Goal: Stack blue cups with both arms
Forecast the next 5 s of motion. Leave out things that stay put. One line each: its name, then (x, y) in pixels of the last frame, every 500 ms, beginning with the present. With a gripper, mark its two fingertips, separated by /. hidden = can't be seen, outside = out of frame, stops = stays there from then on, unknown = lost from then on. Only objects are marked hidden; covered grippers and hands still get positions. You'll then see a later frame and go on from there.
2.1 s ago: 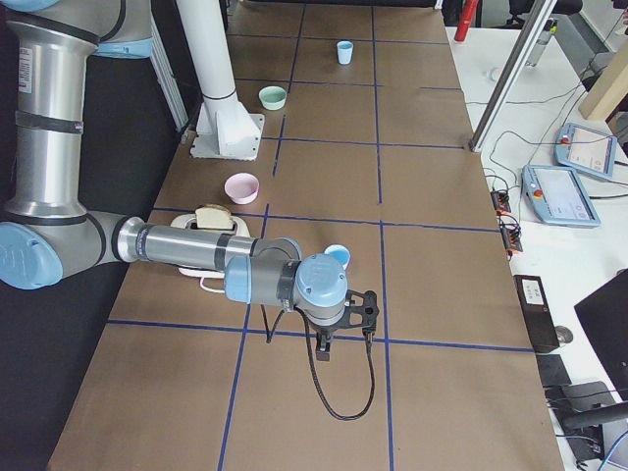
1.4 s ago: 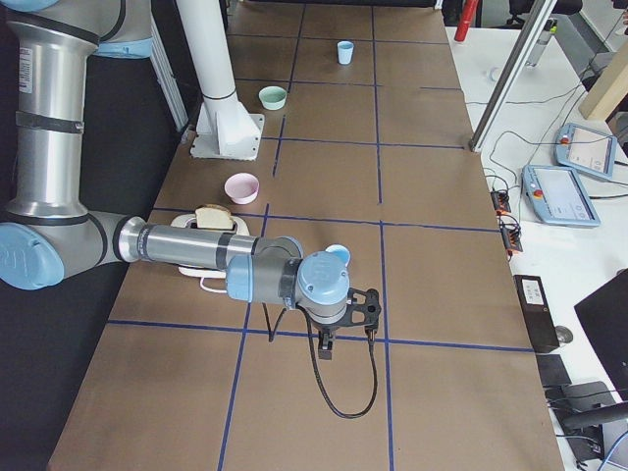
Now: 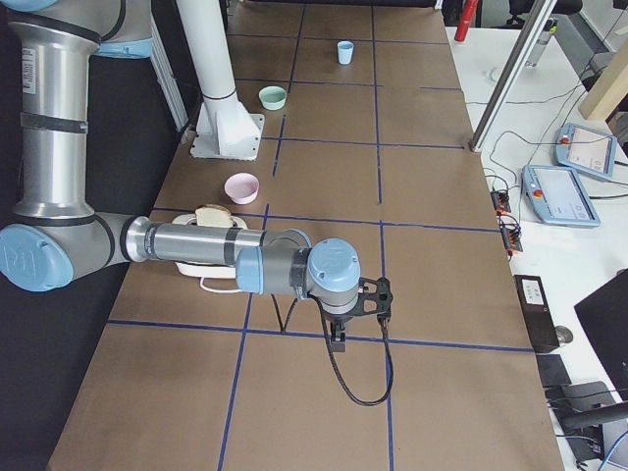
light blue cup: (344, 53) (344, 53) (344, 53) (344, 53) (344, 53) (345, 52) (346, 52) (351, 59) (339, 87) (328, 114) (329, 125)
left gripper: (338, 351)/(338, 342) (340, 350)/(340, 341) (342, 348)/(342, 339) (343, 347)/(343, 339) (343, 347)/(343, 339) (344, 346)/(344, 338) (345, 345)/(345, 336) stops
right gripper: outside outside (351, 32)/(351, 28) (347, 46)/(347, 41) (346, 49)/(346, 45) (345, 48)/(345, 45) (346, 48)/(346, 45) (351, 54)/(351, 52) (339, 82)/(339, 79) (327, 110)/(328, 107) (328, 120)/(329, 117)

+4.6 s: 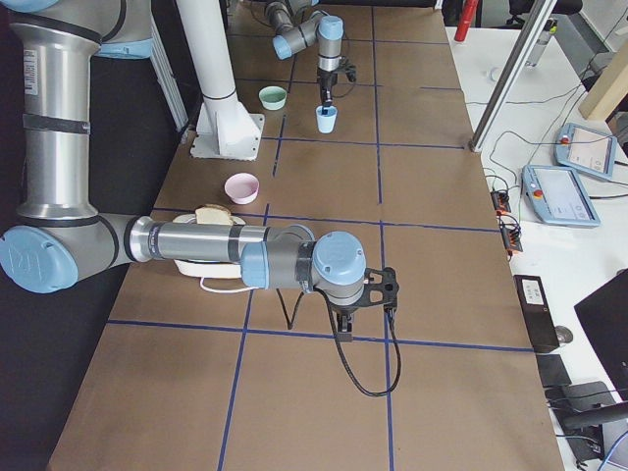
light blue cup: (326, 119) (329, 126) (332, 131) stops
left gripper: (344, 341)/(344, 334) (344, 340)/(344, 332) (345, 339)/(345, 331) (347, 335)/(347, 325) (349, 313)/(349, 301) (352, 291)/(352, 277) (352, 274)/(352, 257) (349, 281)/(349, 263) (343, 286)/(343, 267) (337, 284)/(338, 268) (337, 279)/(337, 269)
right gripper: (325, 115)/(326, 112) (328, 121)/(329, 118) (332, 126)/(332, 121) (335, 120)/(334, 113) (336, 96)/(335, 89) (336, 72)/(335, 66) (343, 49)/(342, 44) (343, 37)/(343, 32) (343, 31)/(343, 27) stops

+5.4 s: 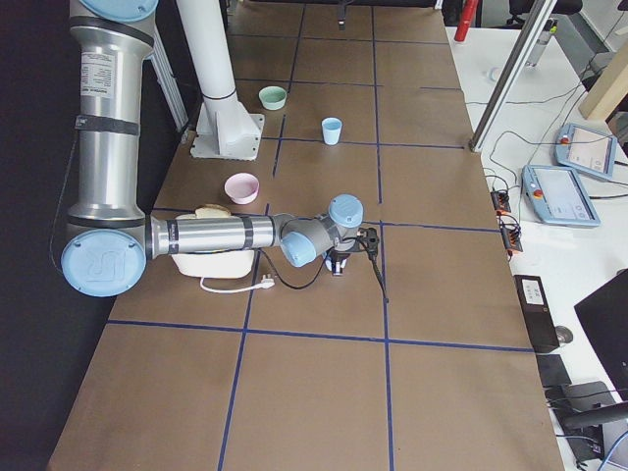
light blue cup: (337, 260) (354, 203) (351, 146) (344, 118) (338, 120) (332, 121) (331, 124) (332, 128) hidden hidden hidden
left gripper: (337, 275)/(337, 270) (356, 216)/(356, 211) (349, 156)/(350, 152) (341, 125)/(342, 122) (335, 123)/(336, 120) (329, 120)/(330, 118) (327, 121)/(329, 119) (328, 125)/(331, 122) (351, 161)/(355, 158) (375, 198)/(380, 194) (373, 252)/(378, 248)
right gripper: (341, 29)/(341, 26) (341, 29)/(341, 26) (342, 30)/(342, 26) (344, 28)/(344, 24) (346, 22)/(346, 19) (349, 17)/(349, 13) (349, 16)/(349, 12) (349, 16)/(349, 12) outside outside outside

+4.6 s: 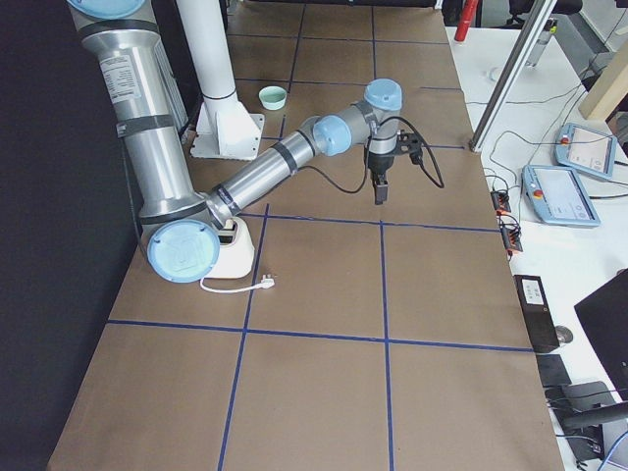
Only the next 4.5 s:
left gripper: (379, 204)/(384, 200) (372, 262)/(377, 257) (365, 320)/(370, 315) (356, 355)/(361, 350) (347, 366)/(353, 361) (352, 364)/(356, 358) (355, 363)/(357, 356) stops

